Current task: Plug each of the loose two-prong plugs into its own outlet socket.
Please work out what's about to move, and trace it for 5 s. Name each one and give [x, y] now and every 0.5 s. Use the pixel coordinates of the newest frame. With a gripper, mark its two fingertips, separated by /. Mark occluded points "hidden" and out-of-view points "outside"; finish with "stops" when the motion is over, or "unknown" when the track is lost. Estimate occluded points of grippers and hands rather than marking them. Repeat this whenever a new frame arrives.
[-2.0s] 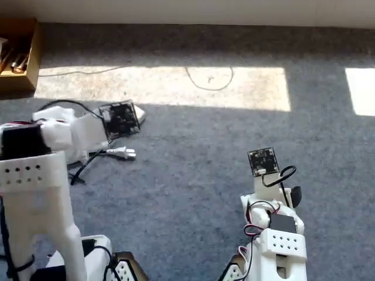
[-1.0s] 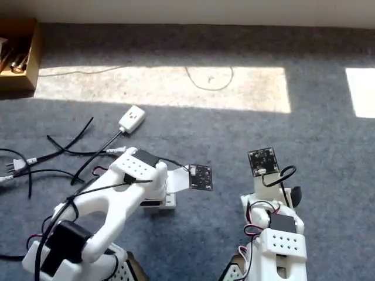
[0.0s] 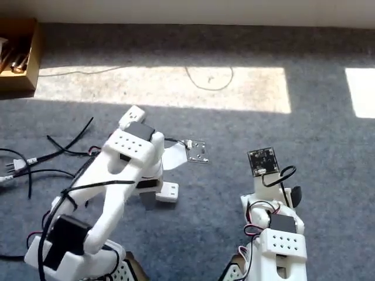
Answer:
white outlet socket with straighter black cord: [132, 119] [132, 119] [132, 119] [132, 119] [135, 122] [174, 130] [222, 139] [259, 146] [250, 146] [244, 145] [244, 145]
slim white two-prong plug with black cord: hidden [121, 153] [121, 153] [120, 152] [117, 143] hidden hidden hidden hidden [224, 168] hidden
left gripper: [148, 176]/[149, 210] [94, 139]/[119, 155] [111, 142]/[124, 158] [117, 142]/[128, 159] [112, 139]/[117, 150] [148, 143]/[152, 153] [196, 150]/[198, 159] [217, 155]/[223, 163] [135, 153]/[159, 155] [81, 155]/[116, 152] [83, 160]/[115, 155]
right gripper: [265, 193]/[299, 187] [265, 193]/[299, 187] [265, 193]/[299, 187] [265, 193]/[299, 187] [265, 193]/[299, 187] [276, 199]/[311, 196] [290, 205]/[327, 207] [299, 207]/[337, 211] [288, 186]/[326, 186] [263, 174]/[295, 166] [221, 178]/[238, 154]

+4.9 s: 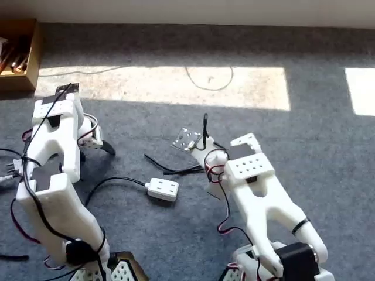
white outlet socket with straighter black cord: [244, 145] [244, 145] [244, 145] [243, 144] hidden [250, 169] stops
left gripper: [83, 160]/[115, 155] [83, 160]/[115, 155] [83, 160]/[115, 155] [83, 160]/[115, 155] [83, 160]/[115, 155] [83, 160]/[115, 155] [83, 160]/[115, 156] [88, 143]/[124, 145] [89, 154]/[125, 158] [20, 176]/[48, 174] [1, 177]/[14, 174]
right gripper: [221, 179]/[240, 156] [223, 178]/[227, 145] [223, 178]/[222, 143] [222, 174]/[222, 155] [223, 167]/[224, 158] [238, 138]/[243, 132] [239, 141]/[247, 138] [240, 185]/[247, 181] [227, 202]/[232, 196] [199, 202]/[204, 195] [191, 203]/[196, 195]

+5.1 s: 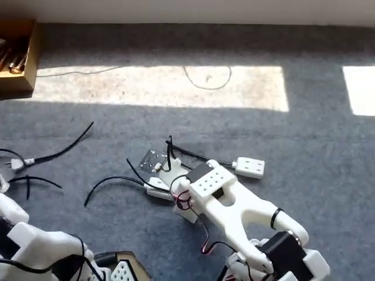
right gripper: [190, 203]/[195, 196] [195, 194]/[205, 179] [196, 195]/[208, 177] [196, 203]/[206, 184] [196, 208]/[204, 191] [195, 205]/[199, 196] [197, 188]/[202, 180] [202, 193]/[207, 185] [202, 190]/[207, 182] [203, 192]/[208, 184] [205, 189]/[209, 181]

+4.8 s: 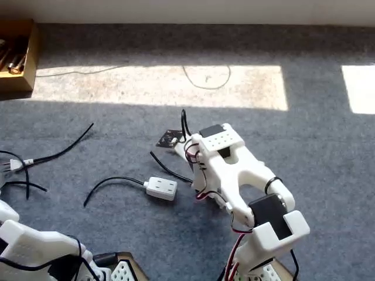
slim white two-prong plug with black cord: hidden hidden [153, 116] [165, 144] [161, 159] [163, 165] [167, 170] [172, 175] [171, 172] [163, 165] [154, 187]
left gripper: [0, 179]/[7, 176] [0, 179]/[7, 176] [0, 148]/[35, 142] [60, 158]/[121, 172] [103, 152]/[158, 185] [108, 148]/[163, 183] [107, 147]/[164, 180] [92, 146]/[154, 171] [31, 146]/[91, 146] [0, 143]/[46, 133] outside
right gripper: [205, 191]/[210, 184] [204, 186]/[209, 178] [156, 126]/[165, 120] [156, 138]/[168, 133] [153, 152]/[166, 146] [156, 161]/[168, 155] [163, 172]/[172, 164] [169, 180]/[177, 172] [169, 176]/[176, 168] [161, 170]/[164, 161] [158, 183]/[157, 174]

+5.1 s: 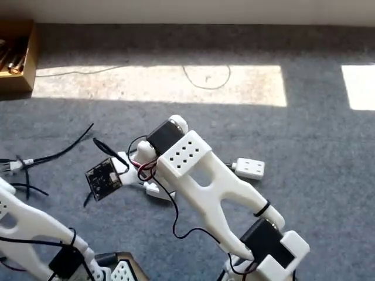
white outlet socket with curved black cord: [161, 188] [161, 188] [161, 188] [161, 188] [161, 188] [161, 188] [161, 189] [161, 191] [160, 193] [161, 193] [164, 180]
slim white two-prong plug with black cord: [154, 187] [157, 196] hidden hidden [164, 177] [166, 178] [169, 180] [171, 184] [168, 187] [172, 188] [178, 167]
right gripper: [159, 188]/[156, 180] [161, 196]/[156, 188] [181, 156]/[190, 156] [169, 164]/[178, 165] [161, 171]/[171, 173] [162, 172]/[172, 174] [166, 173]/[175, 177] [167, 178]/[176, 181] [165, 181]/[174, 184] [168, 183]/[178, 185] [165, 159]/[199, 163]

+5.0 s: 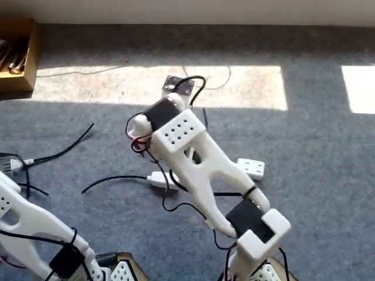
white outlet socket with curved black cord: [164, 180] [164, 180] [164, 180] [164, 180] [137, 163] hidden hidden hidden hidden hidden hidden
slim white two-prong plug with black cord: [178, 167] [178, 167] [178, 167] hidden [141, 140] hidden hidden hidden hidden hidden hidden
left gripper: outside outside [113, 149]/[149, 188] [151, 170]/[167, 211] [132, 154]/[141, 177] outside outside [38, 120]/[76, 139] [29, 131]/[60, 149] [15, 148]/[35, 166] [12, 155]/[28, 174]
right gripper: [165, 159]/[199, 163] [233, 177]/[287, 185] [275, 187]/[344, 197] [274, 186]/[344, 198] [273, 187]/[341, 198] [273, 187]/[341, 198] [271, 187]/[339, 197] stops

